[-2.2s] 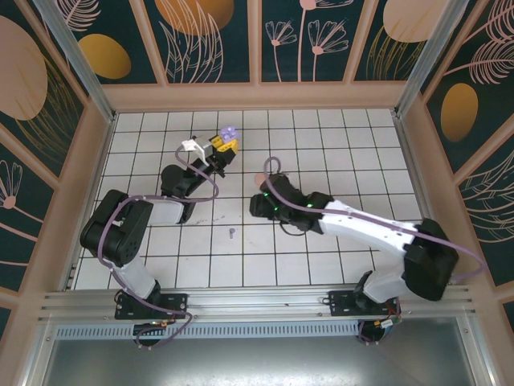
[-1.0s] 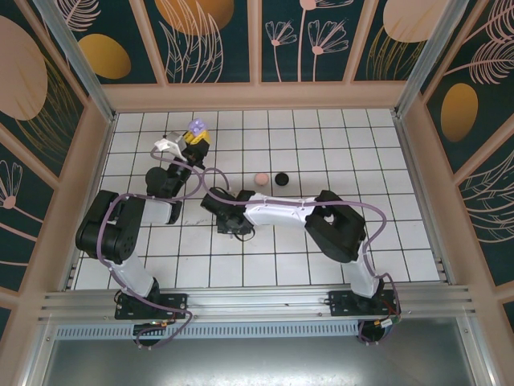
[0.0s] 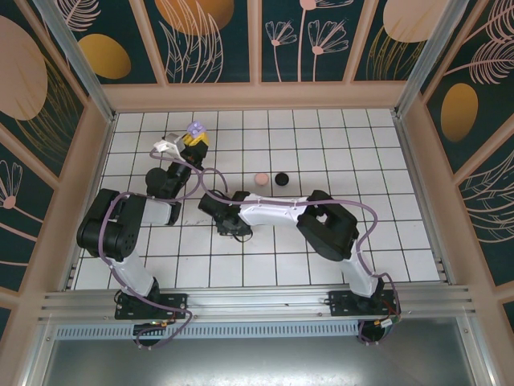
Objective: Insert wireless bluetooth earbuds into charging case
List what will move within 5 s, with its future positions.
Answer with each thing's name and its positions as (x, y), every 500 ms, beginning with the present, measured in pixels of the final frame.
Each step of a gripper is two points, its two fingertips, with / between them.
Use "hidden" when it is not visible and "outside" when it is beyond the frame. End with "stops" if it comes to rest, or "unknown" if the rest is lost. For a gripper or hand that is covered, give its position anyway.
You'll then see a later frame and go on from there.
purple charging case: (195, 129) (196, 129) (197, 129) (202, 130) (220, 141) (247, 157) (252, 157) stops
robot's left gripper: (199, 130)/(203, 131) (199, 130)/(203, 131) (200, 130)/(204, 132) (204, 129)/(207, 131) (225, 143)/(228, 145) (251, 158)/(253, 162) (259, 158)/(261, 163) stops
robot's right gripper: (228, 229)/(236, 229) (230, 229)/(235, 229) (237, 228)/(240, 228) (262, 202)/(266, 202) (270, 164)/(275, 164) (264, 138)/(268, 138) (259, 144)/(264, 143) (258, 145)/(262, 144) (257, 147)/(261, 147) (258, 150)/(261, 149) (259, 154)/(262, 153)

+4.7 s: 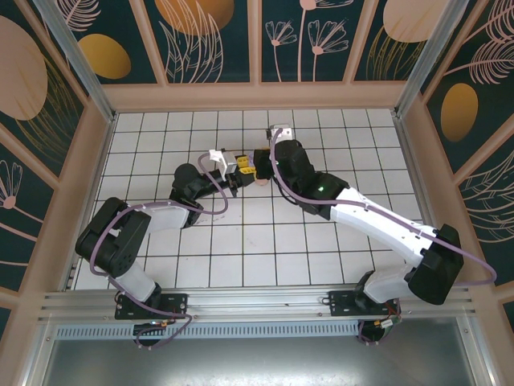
purple charging case: (255, 160) (255, 157) (255, 155) (259, 161) (264, 170) (268, 177) (269, 177) (271, 177) (271, 177) stops
purple earbud: hidden hidden (252, 156) (256, 163) (261, 172) (265, 179) (266, 179) (267, 180) stops
robot's left gripper: (259, 159)/(261, 164) (259, 159)/(261, 163) (258, 155)/(260, 160) (257, 159)/(259, 164) (266, 174)/(267, 178) (271, 178)/(272, 183) (271, 179)/(272, 184) (273, 179)/(274, 184) stops
robot's right gripper: (257, 151)/(261, 150) (258, 154)/(264, 154) (261, 142)/(282, 142) (279, 136)/(299, 138) (268, 139)/(288, 140) (263, 143)/(281, 143) (263, 145)/(281, 144) (267, 161)/(284, 160) (270, 149)/(280, 149) (271, 148)/(271, 148) (270, 163)/(270, 163)

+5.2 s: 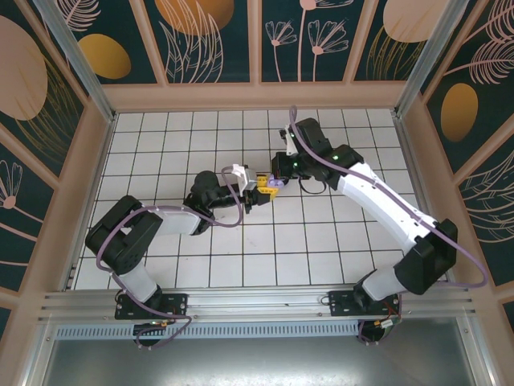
purple charging case: (275, 182) (274, 178) (270, 174) (256, 172) (242, 170) (239, 172) (242, 176) stops
robot's left gripper: (277, 181)/(278, 186) (276, 176)/(277, 181) (274, 170)/(276, 174) (263, 158)/(266, 160) (236, 163)/(240, 162) (243, 177)/(245, 176) (244, 179)/(247, 178) (244, 178)/(250, 176) (221, 164)/(234, 161) (183, 131)/(211, 129) (153, 154)/(184, 153)
robot's right gripper: (273, 167)/(273, 167) (275, 171)/(275, 171) (280, 153)/(294, 154) (295, 157)/(313, 160) (317, 159)/(335, 165) (318, 160)/(335, 166) (319, 160)/(336, 166) (319, 160)/(336, 166) (321, 158)/(341, 165) (339, 138)/(369, 149) (355, 166)/(384, 176)

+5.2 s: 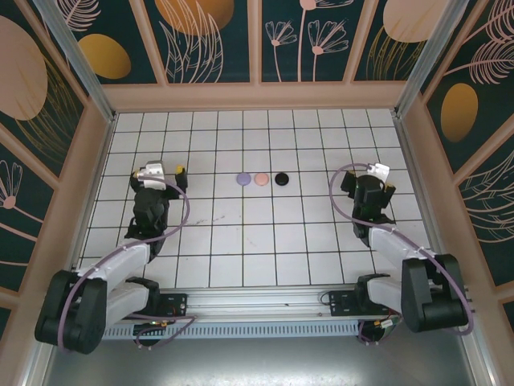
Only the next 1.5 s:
robot's left gripper: (144, 168)/(175, 164) (134, 183)/(163, 177) (136, 170)/(165, 166) (137, 172)/(166, 168)

